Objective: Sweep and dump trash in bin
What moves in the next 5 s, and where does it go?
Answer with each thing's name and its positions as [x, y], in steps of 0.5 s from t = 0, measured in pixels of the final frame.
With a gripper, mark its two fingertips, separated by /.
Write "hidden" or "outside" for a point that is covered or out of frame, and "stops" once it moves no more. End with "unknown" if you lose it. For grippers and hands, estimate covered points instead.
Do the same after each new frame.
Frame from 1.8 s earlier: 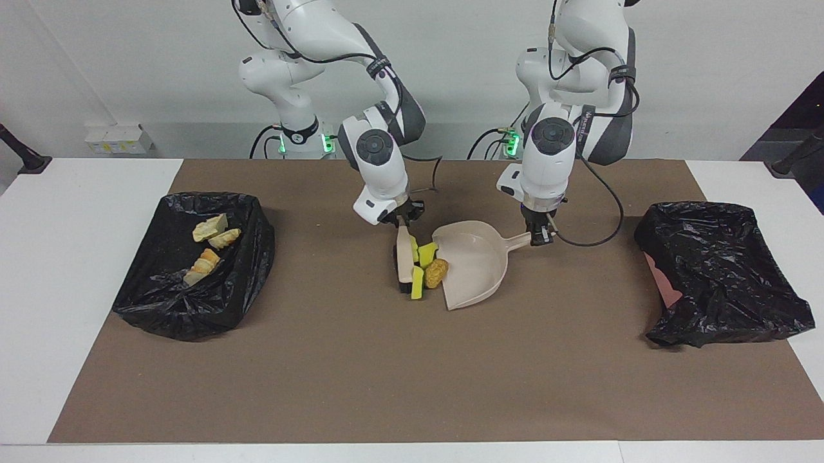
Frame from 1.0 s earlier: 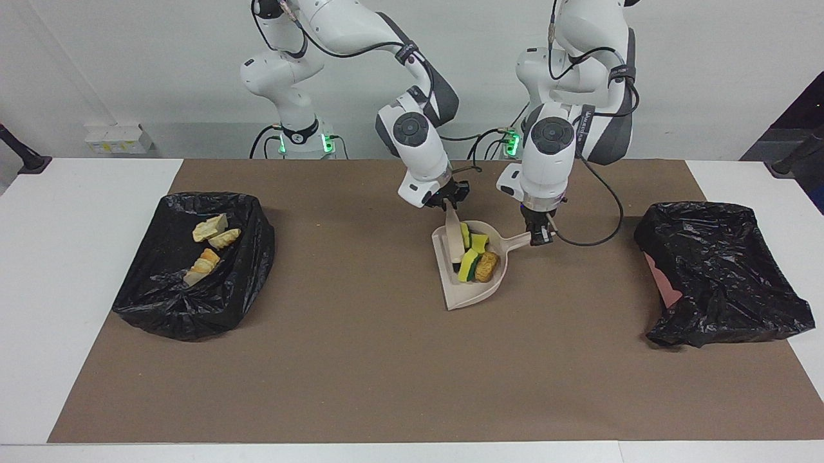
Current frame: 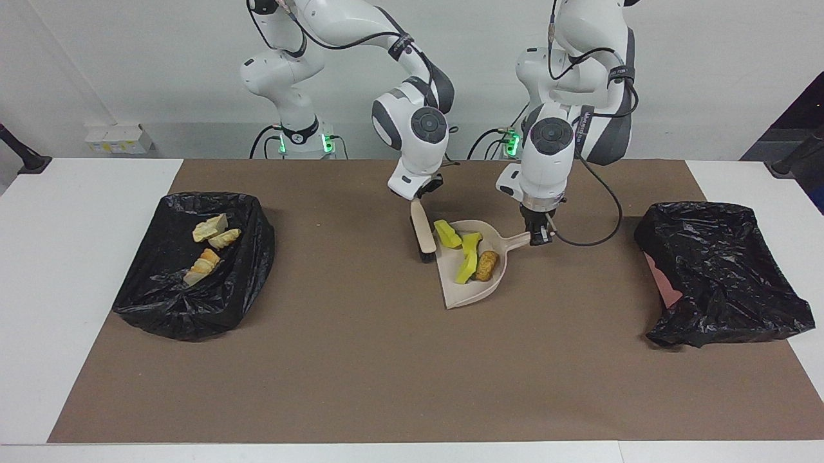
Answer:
beige hand brush: [422, 228] [421, 219] [430, 202] [453, 195] [454, 200] [453, 199] [452, 194] stops
beige dustpan: [474, 261] [491, 266] [537, 254] [603, 238] [682, 227] [740, 231] [768, 236] [780, 233] [783, 240] [783, 240] [740, 244]
yellow sponge piece: [447, 233] [463, 238] [507, 225] [569, 208] [637, 200] [688, 207] [708, 213] [697, 225] [683, 241] [684, 242] hidden
yellow sponge piece: [471, 243] [488, 248] [534, 236] [594, 222] [662, 211] [715, 212] [740, 215] [737, 210] [701, 220] [703, 221] hidden
yellow sponge piece: [467, 268] [483, 273] [528, 261] [598, 242] [680, 229] [738, 233] [750, 239] [728, 235] [725, 234] [731, 238] hidden
brown bread piece: [485, 265] [502, 272] [550, 262] [617, 247] [698, 234] [758, 233] [773, 236] [744, 233] [708, 245] [711, 246] hidden
robot's left gripper: [530, 234]/[534, 244] [549, 242]/[553, 252] [603, 234]/[607, 244] [668, 221]/[675, 231] [740, 199]/[750, 208] [802, 194]/[815, 202] outside outside outside outside [820, 189]/outside
robot's right gripper: [409, 198]/[417, 197] [407, 189]/[415, 188] [423, 173]/[432, 172] [445, 171]/[453, 171] [446, 178]/[454, 178] [439, 177]/[466, 176] [438, 171]/[470, 170] [402, 172]/[438, 168] [348, 193]/[387, 187] [272, 201]/[316, 194] [211, 198]/[257, 198]

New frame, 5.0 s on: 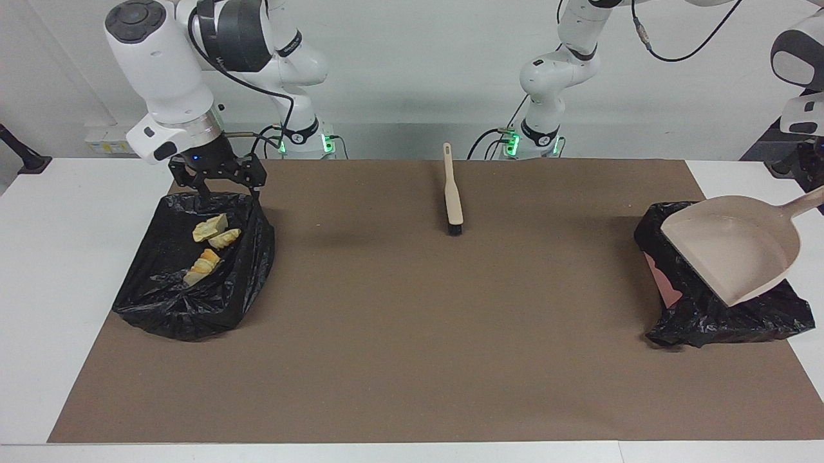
beige dustpan: [735, 244] [707, 263] [618, 296] [542, 315] [486, 324] [462, 326] stops
robot's left gripper: [814, 191]/outside [754, 205]/[769, 214] [636, 232]/[650, 238] [535, 251]/[548, 253] [471, 263]/[483, 263] [443, 266]/[455, 266] [447, 264]/[460, 264] [442, 258]/[470, 260] [502, 234]/[542, 237] [598, 180]/[644, 182] [636, 163]/[683, 169]
robot's right gripper: [208, 197]/[254, 197] [181, 179]/[229, 182] [176, 165]/[223, 170] stops

